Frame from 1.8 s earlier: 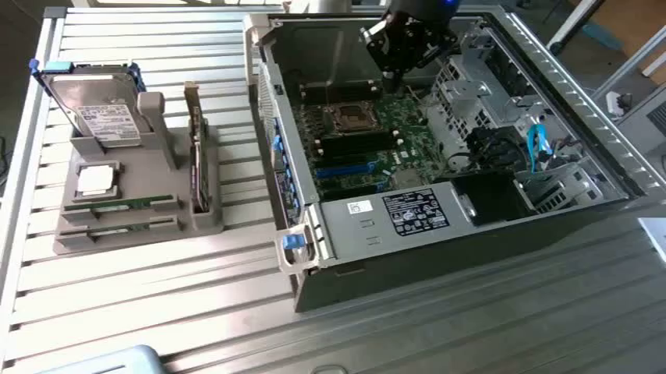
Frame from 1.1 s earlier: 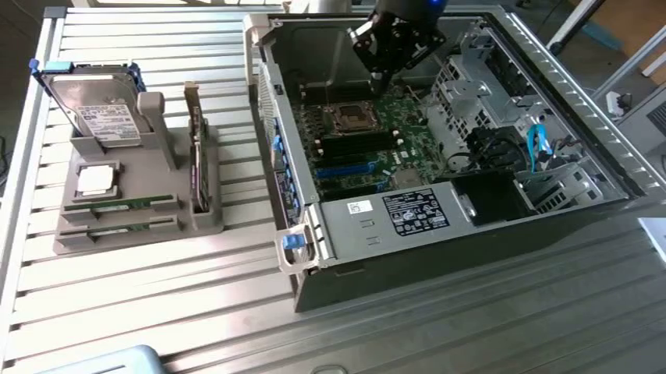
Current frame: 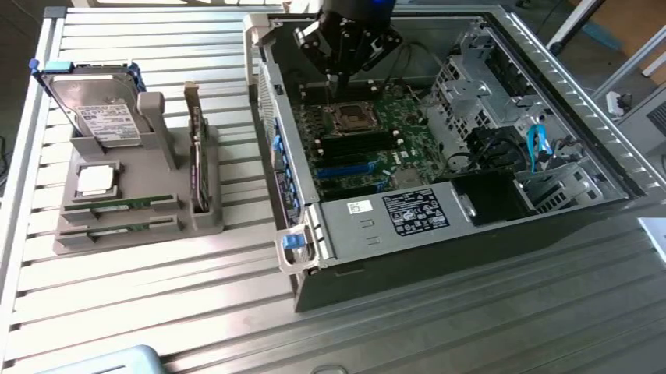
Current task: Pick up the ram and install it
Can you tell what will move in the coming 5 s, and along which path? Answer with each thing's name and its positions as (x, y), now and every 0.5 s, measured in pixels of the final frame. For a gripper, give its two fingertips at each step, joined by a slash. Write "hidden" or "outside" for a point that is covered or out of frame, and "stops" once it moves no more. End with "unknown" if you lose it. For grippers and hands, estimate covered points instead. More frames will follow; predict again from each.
gripper: (340, 89)/(339, 89) (340, 87)/(340, 87) (342, 81)/(341, 81) (335, 79)/(335, 79) (318, 81)/(318, 81) (296, 85)/(295, 85) (277, 88)/(277, 88) (255, 93)/(255, 93) (228, 99)/(227, 99) (196, 105)/(196, 105) (165, 110)/(165, 110)

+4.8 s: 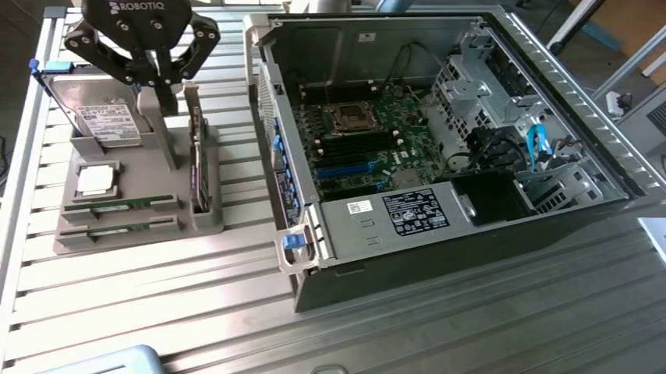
gripper: (177, 108)/(176, 108) (143, 115)/(142, 115) (101, 125)/(100, 125) (93, 127)/(93, 127) (89, 117)/(88, 117) (84, 110)/(83, 111) (84, 105)/(83, 105) (85, 96)/(84, 96) (85, 96)/(84, 96) (84, 98)/(84, 98) (85, 102)/(84, 102)

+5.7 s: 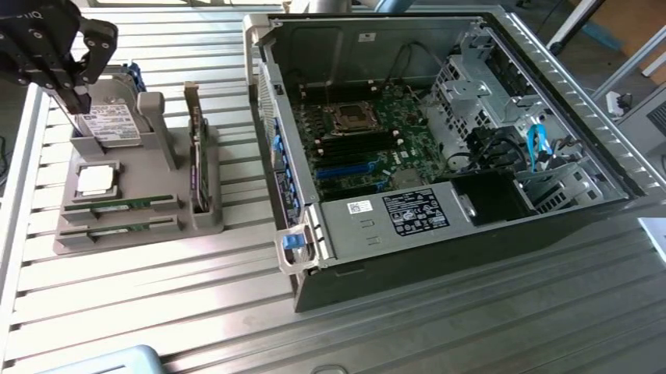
gripper: (85, 106)/(84, 106) (84, 113)/(84, 114) (84, 121)/(83, 121) (83, 128)/(82, 128) stops

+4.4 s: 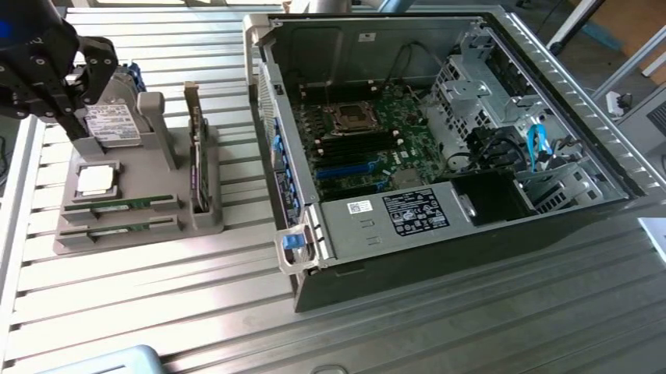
gripper: (82, 130)/(81, 130) (82, 131)/(81, 131) (81, 132)/(81, 133) (81, 134)/(81, 134) (81, 136)/(81, 136) (81, 139)/(81, 140) (82, 144)/(81, 144) (83, 149)/(82, 149) (84, 152)/(83, 153) (87, 153)/(87, 153) (91, 153)/(91, 154)

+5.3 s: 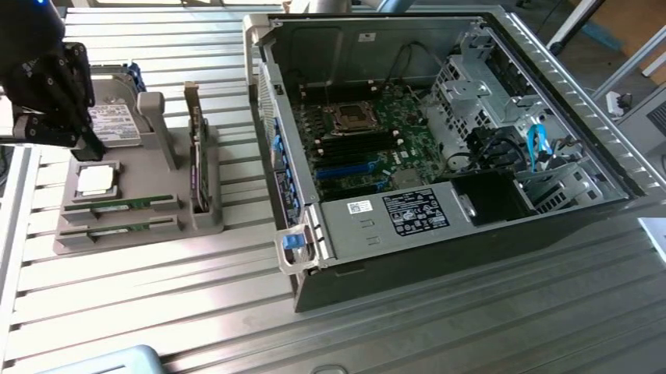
gripper: (93, 153)/(93, 154) (95, 154)/(95, 154) (95, 155)/(95, 155) (102, 163)/(102, 164) (106, 169)/(106, 169) (110, 174)/(110, 174) (115, 181)/(115, 181) (119, 186)/(119, 186) (122, 191)/(122, 191) (125, 187)/(125, 188) (125, 185)/(125, 185)

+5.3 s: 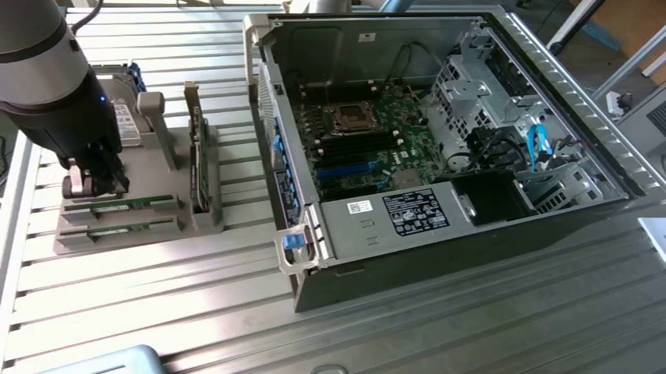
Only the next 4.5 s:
gripper: (119, 186)/(119, 186) (113, 187)/(113, 188) (114, 180)/(112, 194) (114, 185)/(111, 199) (114, 186)/(113, 200) (115, 192)/(114, 205) (119, 206)/(118, 219) (120, 215)/(119, 229) (121, 223)/(121, 237) (122, 222)/(122, 236)

